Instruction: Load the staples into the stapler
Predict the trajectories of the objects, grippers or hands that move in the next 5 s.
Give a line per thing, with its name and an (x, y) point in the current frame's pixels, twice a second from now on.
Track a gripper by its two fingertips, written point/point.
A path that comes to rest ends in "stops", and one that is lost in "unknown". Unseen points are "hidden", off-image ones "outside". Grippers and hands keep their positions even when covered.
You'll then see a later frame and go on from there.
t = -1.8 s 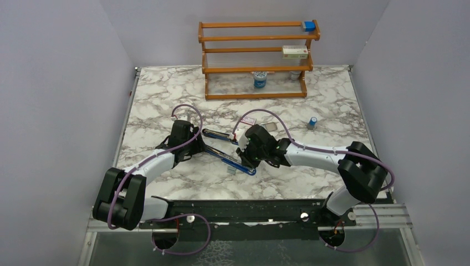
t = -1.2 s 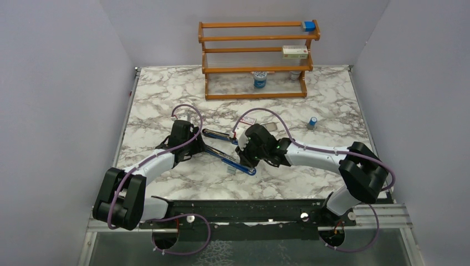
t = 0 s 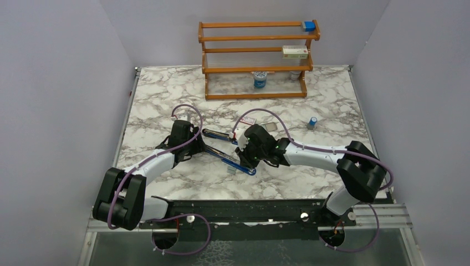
robot's right gripper: (241, 164)/(242, 163) (241, 163)/(242, 162) (242, 163)/(243, 162) (243, 164)/(244, 163) (243, 164)/(243, 163) (241, 165)/(241, 163) (240, 165)/(242, 163) (240, 166)/(242, 162) (240, 162)/(243, 158) (235, 162)/(238, 158) (232, 160)/(235, 156)

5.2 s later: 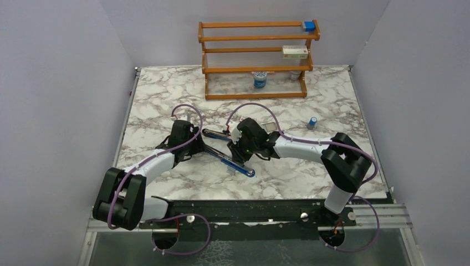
robot's left gripper: (193, 148)/(204, 145) (193, 148)/(204, 145) (193, 148)/(204, 145) (193, 148)/(204, 145) (193, 148)/(204, 145) (193, 148)/(205, 145) (190, 136)/(206, 133) (188, 119)/(205, 119) stops
robot's right gripper: (233, 160)/(236, 156) (235, 161)/(238, 157) (236, 161)/(239, 157) (235, 161)/(238, 157) (235, 161)/(238, 158) (243, 150)/(247, 147) (244, 153)/(249, 149) (241, 157)/(246, 152) (244, 160)/(247, 157) stops

